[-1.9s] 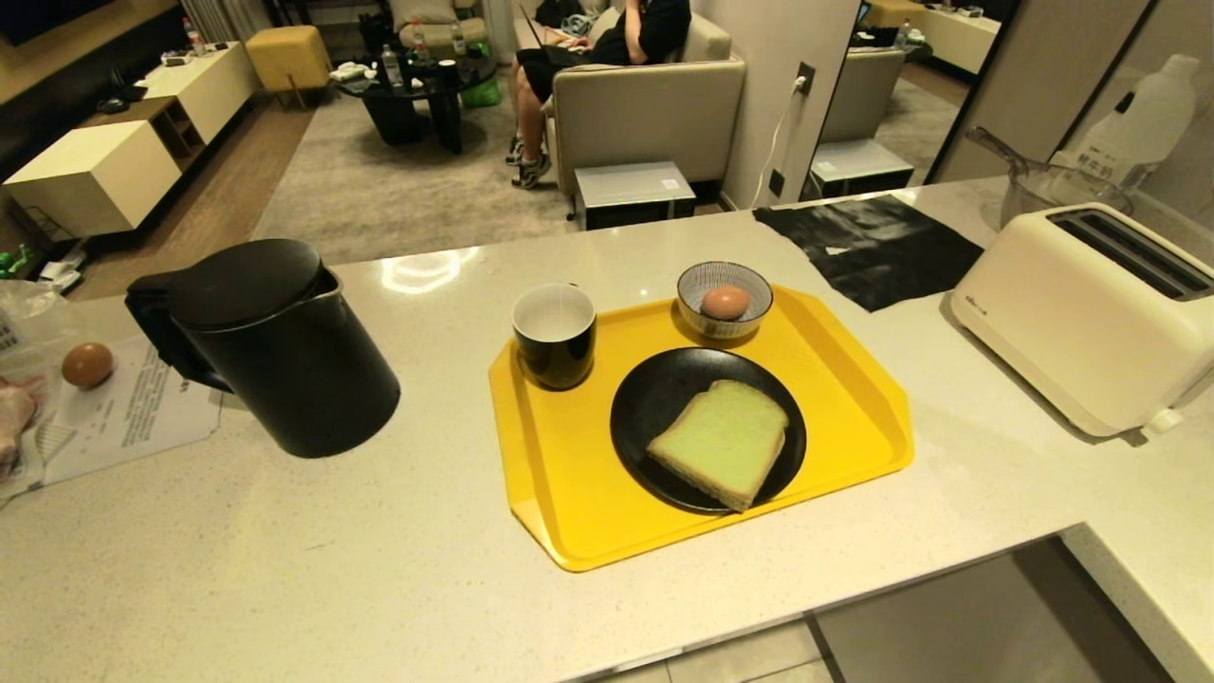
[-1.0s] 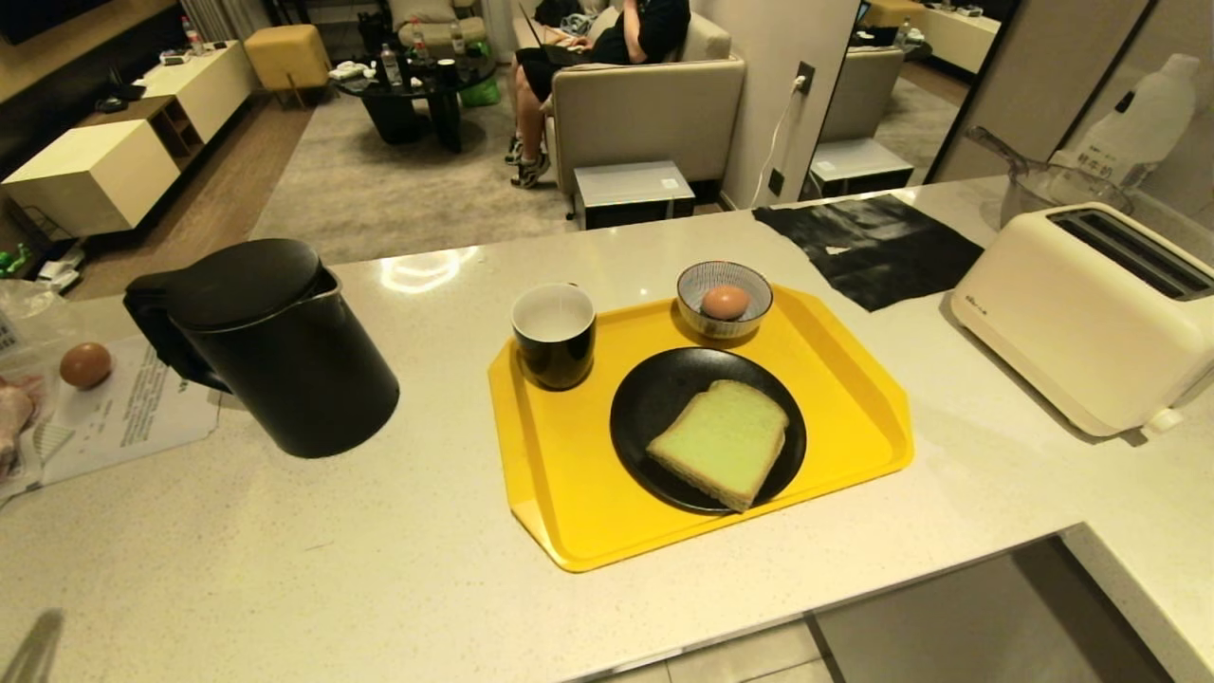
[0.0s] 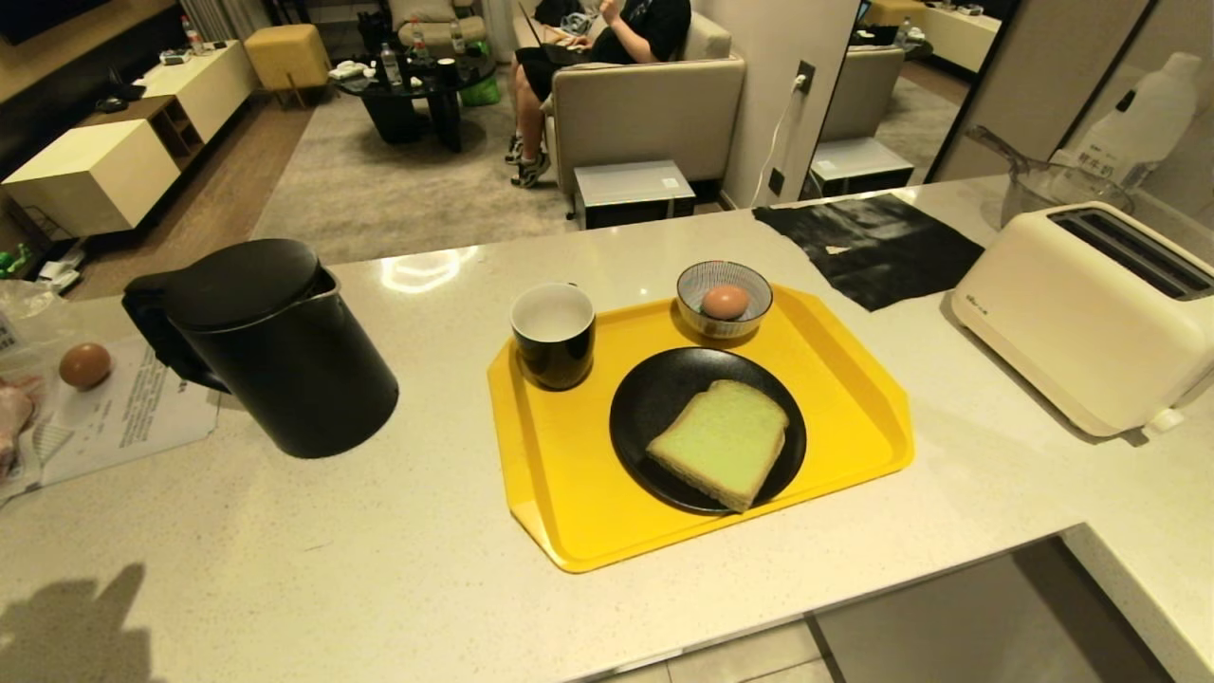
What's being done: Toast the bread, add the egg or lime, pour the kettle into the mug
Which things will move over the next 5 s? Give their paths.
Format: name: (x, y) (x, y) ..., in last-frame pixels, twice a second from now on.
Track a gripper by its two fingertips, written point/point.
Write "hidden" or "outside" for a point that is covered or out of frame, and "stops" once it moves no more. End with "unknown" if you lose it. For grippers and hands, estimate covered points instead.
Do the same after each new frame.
robot's left gripper: outside outside outside outside outside/(12, 503) outside/(25, 477) (28, 394)/(94, 425) (109, 377)/(153, 398) (129, 347)/(179, 371) (168, 336)/(218, 360) (196, 318)/(249, 342)

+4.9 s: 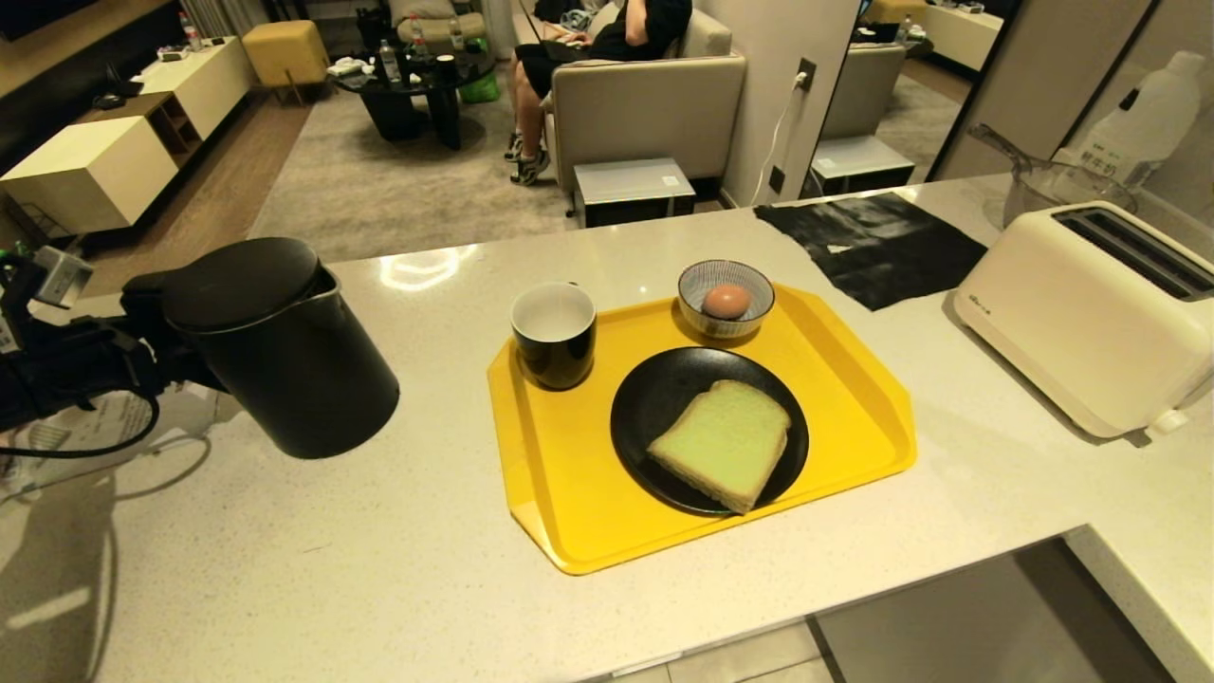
black electric kettle: (279, 343) (300, 340) (317, 345) (329, 349) (330, 348) (327, 346) (331, 347) (335, 347) stops
robot's left gripper: (192, 319)/(245, 343) (228, 306)/(282, 329) (254, 313)/(302, 333) (265, 317)/(309, 340) (246, 307)/(295, 322) (231, 306)/(276, 305) (268, 313)/(314, 335) (277, 306)/(323, 333) (274, 299)/(322, 327) (288, 295)/(334, 322) (303, 302)/(325, 316)

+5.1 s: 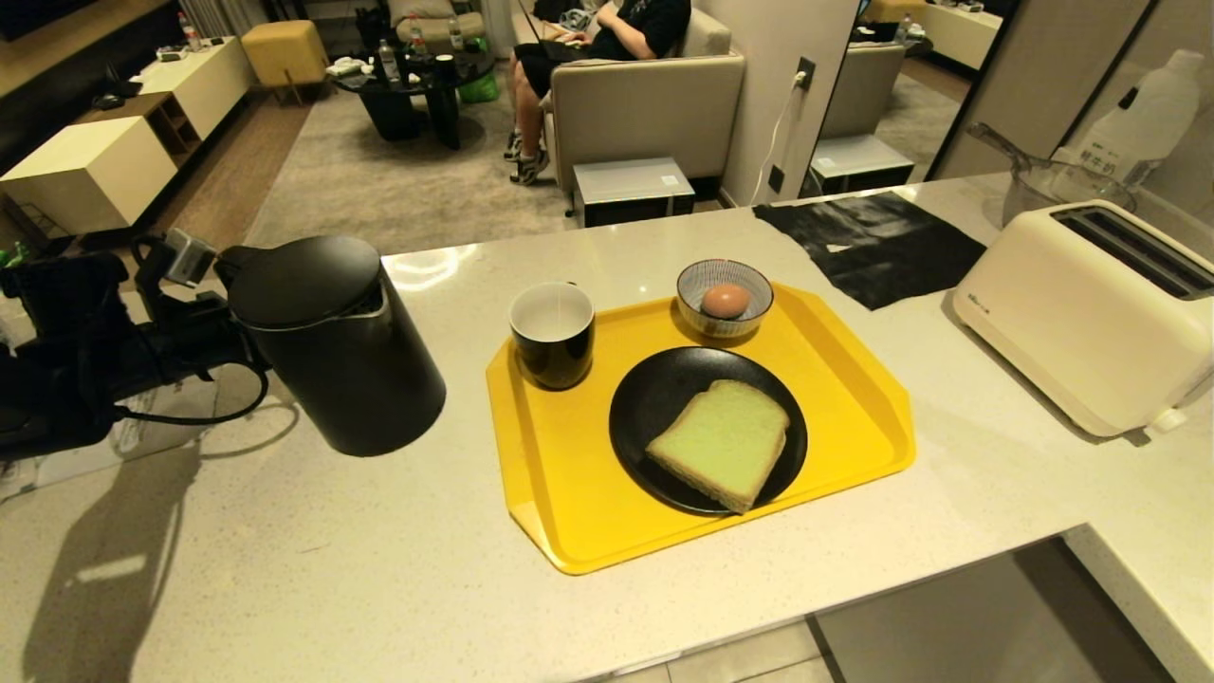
black electric kettle: (340, 340) (346, 323) (353, 304) (361, 269) (356, 252) (363, 249) (370, 241) (385, 226) (408, 221) (401, 201) (396, 190)
robot's left gripper: (307, 304)/(322, 314) (307, 302)/(321, 310) (315, 245)/(331, 248) (320, 215)/(336, 219) (311, 195)/(327, 199) (309, 202)/(327, 207) (308, 184)/(328, 190) (315, 162)/(336, 170) (352, 155)/(372, 164) (349, 138)/(370, 148) (327, 101)/(349, 111)

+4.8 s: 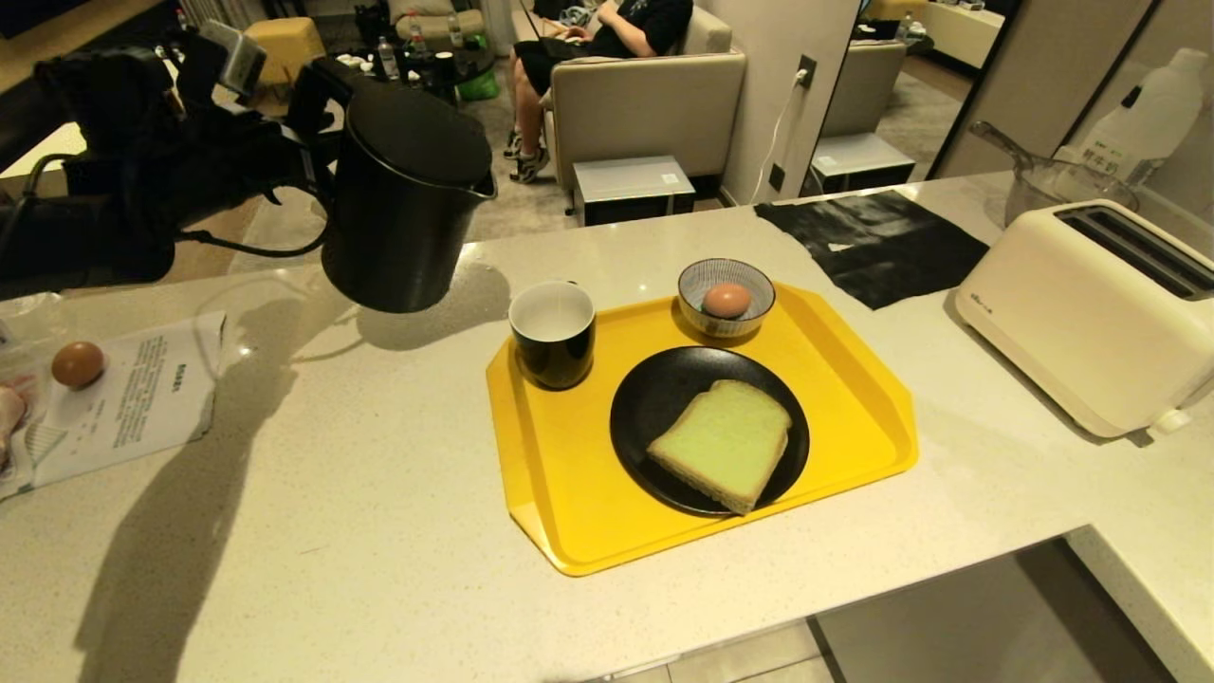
black electric kettle: (396, 190) (398, 190) (415, 193) (421, 207) (426, 220) (431, 231) (434, 238) (432, 240) (432, 242) (433, 241) (450, 216)
robot's left gripper: (335, 117)/(357, 126) (336, 114)/(359, 126) (351, 117)/(374, 129) (360, 118)/(382, 132) (371, 125)/(393, 141) (376, 143)/(397, 160) (382, 148)/(402, 164) (386, 147)/(407, 166) (383, 145)/(404, 165) (385, 144)/(406, 164) (387, 123)/(409, 140)

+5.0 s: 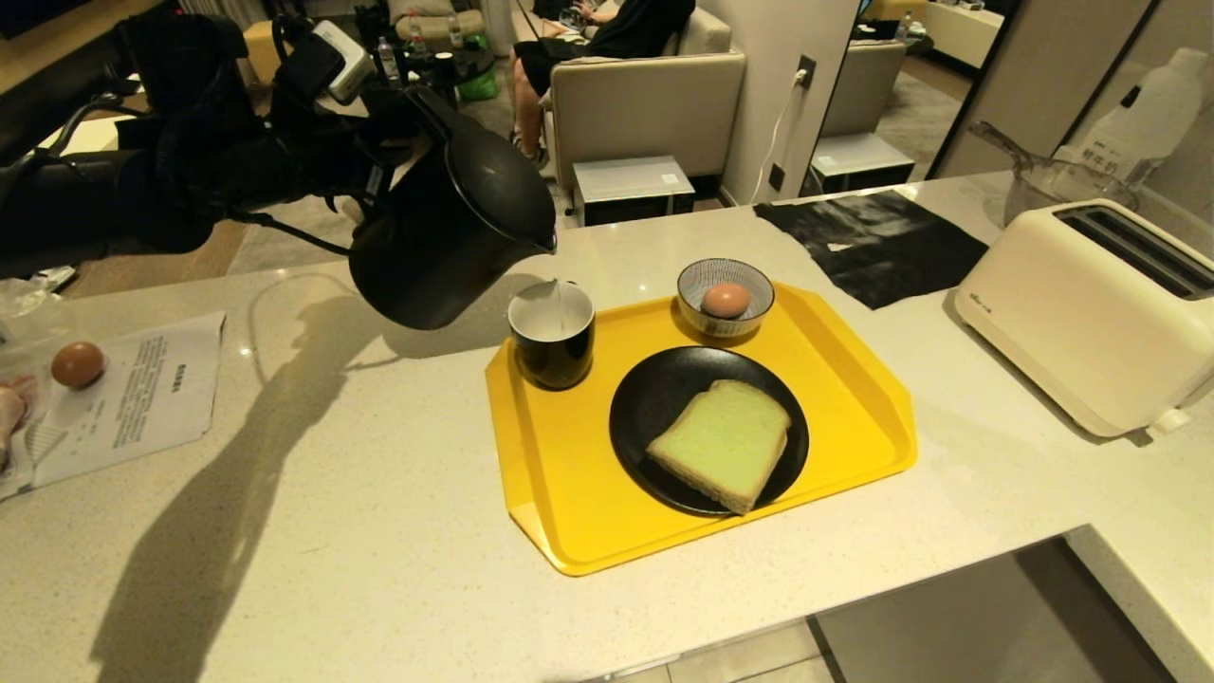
black electric kettle: (450, 216) (453, 166) (440, 88) (372, 47) (315, 76) (283, 155) (251, 234) (265, 260) (286, 277) (308, 295) (313, 300)
robot's left gripper: (387, 123)/(409, 140) (375, 91)/(401, 103) (341, 29)/(370, 31) outside (178, 36)/(206, 24) (180, 126)/(210, 120) (136, 194)/(168, 192) (177, 243)/(204, 238) (214, 275)/(238, 270) (233, 285)/(255, 280) (247, 289)/(269, 284)

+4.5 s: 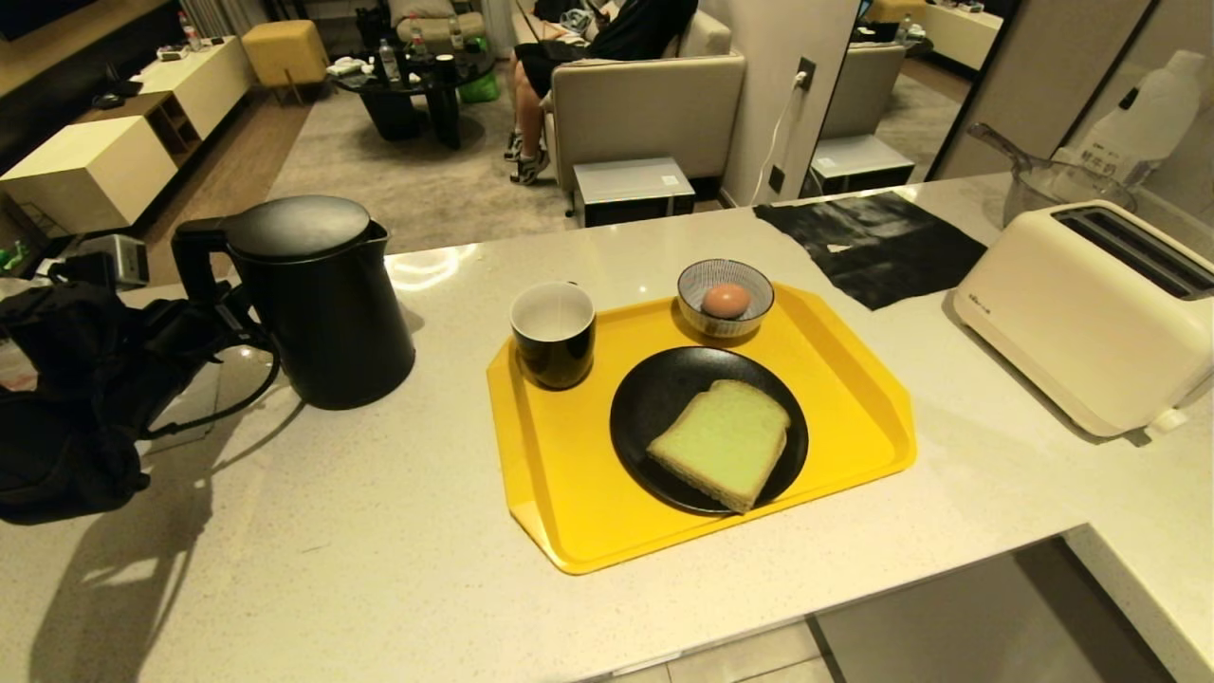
black electric kettle: (309, 296) (313, 300) (317, 304) (321, 305) (332, 304) (371, 302) stops
robot's left gripper: (233, 285)/(256, 281) (247, 289)/(270, 284) (244, 292)/(266, 287) (232, 292)/(270, 283) (223, 298)/(284, 282) (261, 305)/(328, 290) (250, 329)/(322, 318) (223, 327)/(301, 317) (185, 307)/(249, 301) (154, 261)/(156, 261) outside

